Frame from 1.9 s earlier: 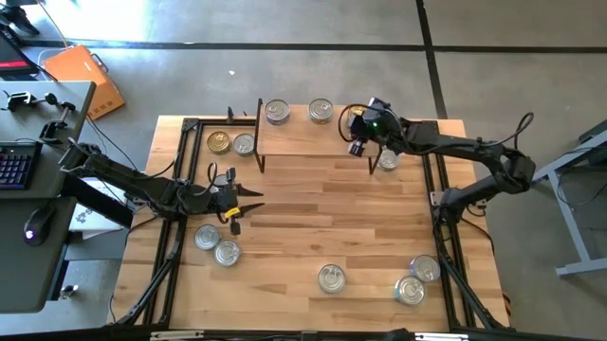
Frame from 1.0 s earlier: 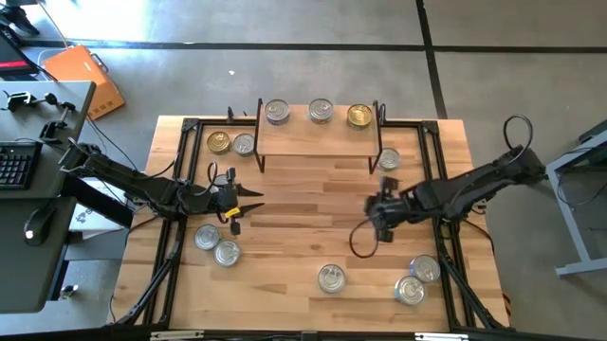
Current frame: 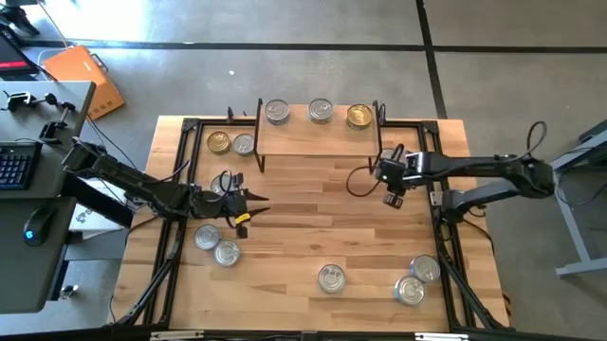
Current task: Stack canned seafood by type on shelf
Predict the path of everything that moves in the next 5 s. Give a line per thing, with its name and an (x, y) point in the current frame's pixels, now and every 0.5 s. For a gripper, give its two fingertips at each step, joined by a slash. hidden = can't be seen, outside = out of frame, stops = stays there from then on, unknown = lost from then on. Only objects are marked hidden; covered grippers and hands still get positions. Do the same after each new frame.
silver can with purple label: (331, 278) (331, 278) (331, 278) (331, 278) (331, 278) (331, 278) (328, 277) (321, 271) (310, 260) (299, 250) (290, 215)
robot's left gripper: (269, 200)/(270, 207) (267, 202)/(268, 209) (252, 214)/(252, 223) (241, 196)/(244, 203) (260, 213)/(261, 220) (285, 218)/(286, 225) (295, 228)/(295, 235) (296, 233)/(296, 240) (280, 226)/(280, 233) (255, 222)/(255, 230) (243, 224)/(244, 231)
robot's right gripper: (391, 185)/(394, 179) (377, 197)/(379, 193) (323, 221)/(324, 219) (309, 226)/(309, 224) (306, 230)/(307, 229) (331, 276)/(330, 264) (330, 290)/(329, 280) (328, 281)/(328, 279) (324, 275)/(324, 275) (303, 266)/(303, 266) (283, 236)/(283, 236)

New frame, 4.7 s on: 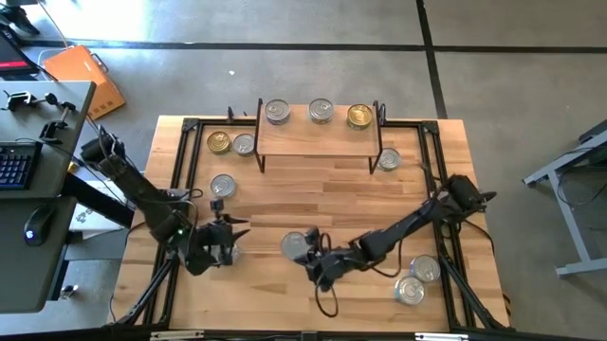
silver can with purple label: (295, 246) (286, 194) (278, 141) stops
robot's right gripper: (295, 258)/(295, 258) (276, 213)/(276, 213) (276, 152)/(276, 152) (274, 151)/(274, 151) (272, 148)/(272, 147) (268, 153)/(270, 143) (270, 163)/(273, 151) (287, 236)/(286, 224) (300, 248)/(301, 236) stops

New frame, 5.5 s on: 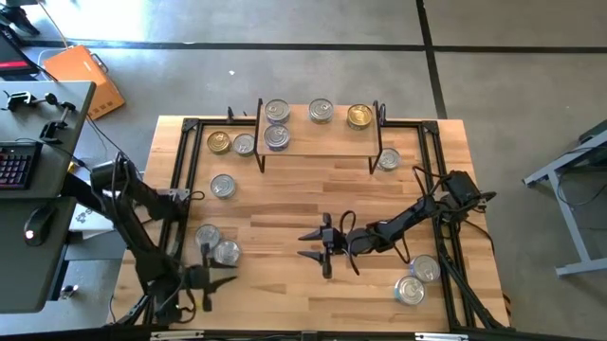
silver can with green label: (227, 253) (227, 253) (227, 253) (231, 248) (244, 238) (264, 241) (300, 219) (329, 160) (323, 138) stops
robot's left gripper: (238, 268)/(239, 276) (239, 264)/(240, 277) (232, 265)/(233, 273) (235, 255)/(235, 262) (248, 247)/(248, 247) (268, 254)/(268, 254) (309, 238)/(309, 238) (332, 162)/(332, 162) (327, 150)/(327, 150) (326, 141)/(326, 145) (319, 138)/(320, 148)
robot's right gripper: (298, 252)/(299, 240) (298, 252)/(299, 240) (298, 252)/(299, 240) (298, 252)/(299, 240) (299, 253)/(299, 241) (308, 275)/(308, 262) (323, 282)/(324, 269) (324, 278)/(325, 266) stops

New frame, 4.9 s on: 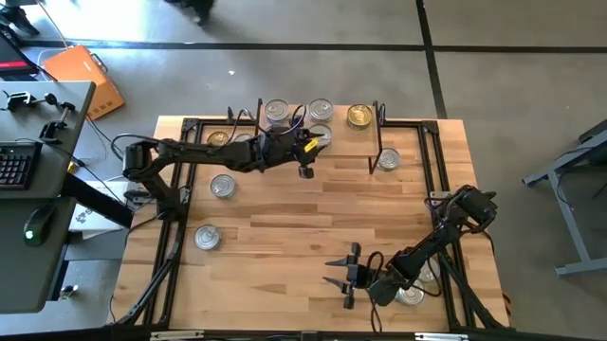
robot's left gripper: (323, 135)/(325, 145) (291, 181)/(291, 188) (267, 221)/(268, 225) stops
robot's right gripper: (324, 277)/(326, 264) (327, 277)/(329, 264) (353, 271)/(356, 257) (382, 235)/(388, 226) (386, 208)/(392, 200) (385, 181)/(388, 176) (383, 172)/(384, 168) (382, 182)/(383, 178) (386, 164)/(386, 163) (386, 165)/(386, 164) (380, 172)/(380, 172)

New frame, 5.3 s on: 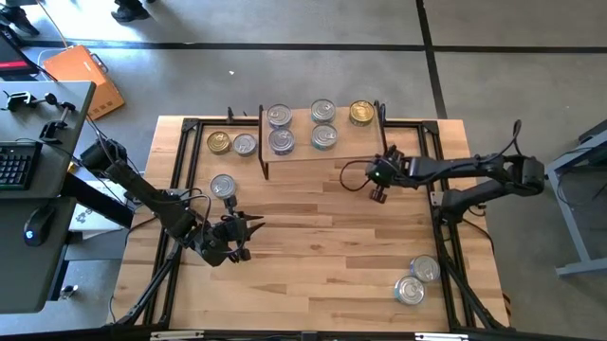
robot's left gripper: (264, 217)/(265, 222) (259, 202)/(261, 206) (254, 176)/(257, 179) (259, 162)/(262, 165) (262, 174)/(264, 176) (230, 162)/(233, 165) (213, 148)/(219, 152) (216, 143)/(223, 152) (223, 146)/(226, 150) (216, 156)/(216, 156) (219, 162)/(219, 162)
robot's right gripper: (375, 175)/(375, 175) (364, 180)/(364, 180) (359, 191)/(359, 190) (348, 209)/(348, 209) (350, 221)/(350, 220) stops

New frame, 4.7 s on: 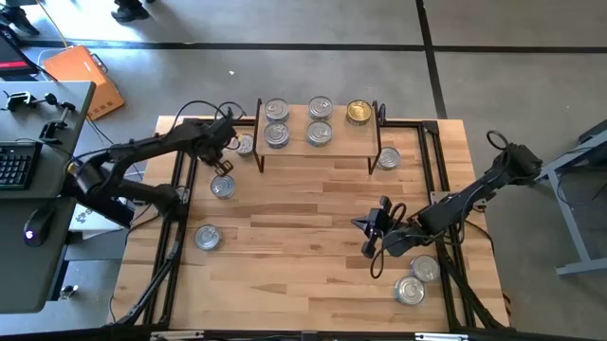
gold can: hidden hidden (237, 201) (290, 233) (301, 240) (302, 239) (302, 239) (307, 241) (308, 242) (305, 239) (303, 238)
robot's left gripper: (213, 157)/(213, 157) (220, 171)/(220, 171) (237, 208)/(237, 208) (287, 242)/(287, 242) (295, 249)/(295, 249) (295, 250)/(295, 250) (298, 249)/(298, 249) (285, 227)/(284, 233) (293, 245)/(292, 250) stops
robot's right gripper: (351, 221)/(351, 221) (351, 221)/(352, 221) (351, 221)/(351, 221) (342, 241)/(342, 241) (318, 255)/(318, 249) (305, 256)/(302, 247) (308, 252)/(307, 251) (311, 254)/(311, 254) (310, 257)/(310, 256) (307, 255)/(306, 249) (306, 250)/(306, 249)

